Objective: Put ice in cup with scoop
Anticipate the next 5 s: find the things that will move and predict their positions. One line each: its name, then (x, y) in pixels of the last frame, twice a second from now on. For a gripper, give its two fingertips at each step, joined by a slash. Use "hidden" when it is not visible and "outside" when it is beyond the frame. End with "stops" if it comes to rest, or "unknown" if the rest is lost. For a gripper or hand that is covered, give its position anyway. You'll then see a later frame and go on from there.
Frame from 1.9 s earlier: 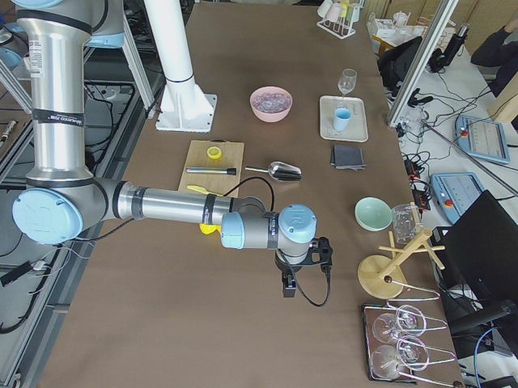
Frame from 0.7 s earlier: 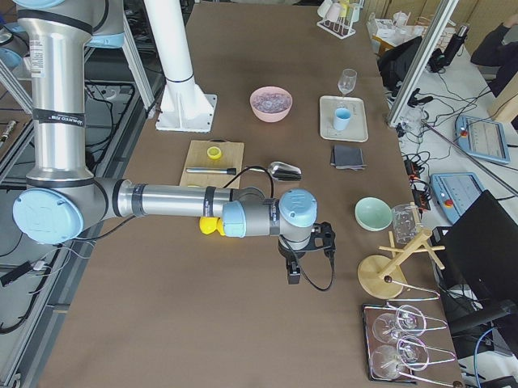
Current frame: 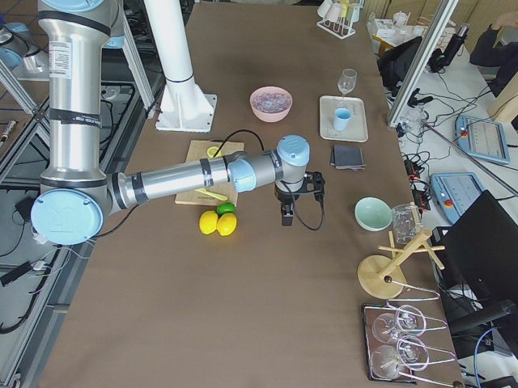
metal scoop: (278, 171) (278, 171) (278, 171) (278, 171) (278, 171) (278, 171) (278, 170) (280, 169) (294, 160) (300, 153) (304, 146)
robot's left gripper: outside outside/(286, 6) (291, 10)/(285, 15) (290, 23)/(280, 27) (285, 41)/(272, 44) (278, 54)/(263, 57) (273, 62)/(257, 64) (275, 64)/(258, 67) (274, 68)/(258, 73) (264, 72)/(247, 75) (258, 77)/(241, 79)
robot's right gripper: (284, 202)/(286, 225) (272, 165)/(272, 185) (261, 152)/(260, 169) (254, 159)/(253, 174) (254, 163)/(253, 179) (253, 166)/(252, 180) (252, 172)/(251, 176) (252, 169)/(251, 172) (264, 163)/(264, 167) (281, 168)/(283, 171) (282, 163)/(285, 166)

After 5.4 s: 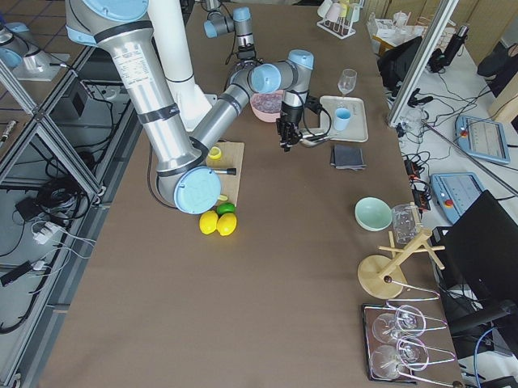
metal scoop: (308, 140) (295, 116) (285, 104) (278, 98) (270, 91) (267, 92) (265, 94) (263, 97) (263, 100) (264, 103) (267, 105)
robot's left gripper: (262, 81)/(245, 83) (273, 84)/(256, 85) (274, 90)/(258, 91) (275, 91)/(258, 92) stops
robot's right gripper: (283, 147)/(286, 150) (274, 123)/(277, 126) (262, 99)/(265, 101) (261, 81)/(265, 83) (254, 87)/(258, 89) (251, 91)/(255, 92) (251, 91)/(255, 92) (249, 93)/(253, 94) (249, 97)/(253, 98) (249, 103)/(254, 104) (252, 111)/(255, 111)

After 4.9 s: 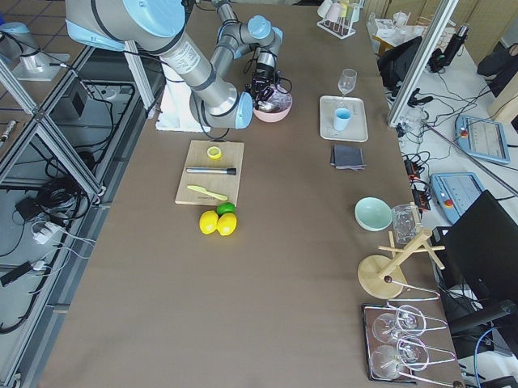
robot's right gripper: (251, 109)/(255, 110) (252, 119)/(256, 120) (253, 125)/(257, 126) (253, 127)/(257, 128) (255, 130)/(259, 130) (255, 131)/(259, 131) (255, 128)/(259, 129) (255, 128)/(258, 129) (253, 126)/(257, 127) (252, 124)/(256, 126) (252, 120)/(256, 121)

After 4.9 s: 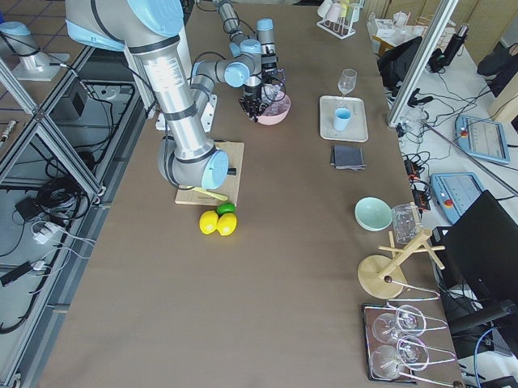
metal scoop: (269, 95) (268, 93) (270, 91) (288, 94) (303, 101) (317, 105) (334, 98) (339, 101) (344, 103) (339, 102) (331, 101)
robot's left gripper: (280, 91)/(264, 93) (281, 90)/(264, 92) (283, 86)/(266, 87) (287, 78)/(270, 79) (287, 71)/(271, 73) (290, 56)/(274, 60) (294, 36)/(279, 41) (294, 16)/(282, 24) (291, 1)/(283, 8) outside outside
robot's right gripper: (252, 120)/(256, 122) (252, 118)/(256, 119) (254, 114)/(258, 115) (267, 115)/(270, 117) (276, 120)/(278, 123) (286, 117)/(288, 120) (308, 107)/(310, 110) (323, 104)/(325, 107) (318, 110)/(320, 113) (306, 111)/(309, 114) (300, 110)/(302, 113)

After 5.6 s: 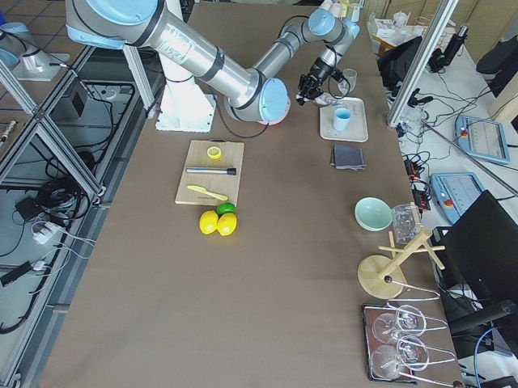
metal scoop: (323, 99) (326, 98) (329, 97) (330, 99) (330, 102) (329, 106) (328, 109) (329, 110) (330, 108) (331, 107) (333, 105)
robot's right gripper: (297, 102)/(299, 105) (298, 101)/(301, 104) (305, 103)/(307, 106) (306, 100)/(308, 102) (306, 109)/(309, 112) (306, 113)/(309, 116) (305, 108)/(307, 110) (306, 112)/(309, 114) (306, 113)/(309, 115) (308, 108)/(312, 110) (313, 109)/(316, 110)

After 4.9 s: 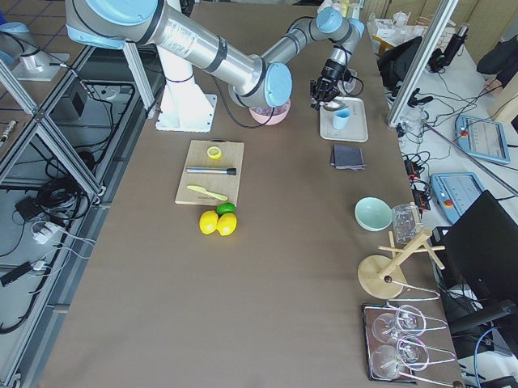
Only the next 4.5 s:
metal scoop: (332, 105) (337, 104) (336, 104) (335, 104) (335, 106) (333, 108) (332, 111) (324, 122) (313, 138) (302, 154)
robot's right gripper: (312, 109)/(315, 110) (318, 108)/(322, 110) (318, 108)/(322, 109) (317, 109)/(321, 110) (317, 110)/(321, 110) (317, 109)/(321, 110) (312, 115)/(316, 116) (303, 132)/(306, 134) (283, 149)/(284, 152) (272, 154)/(271, 157)

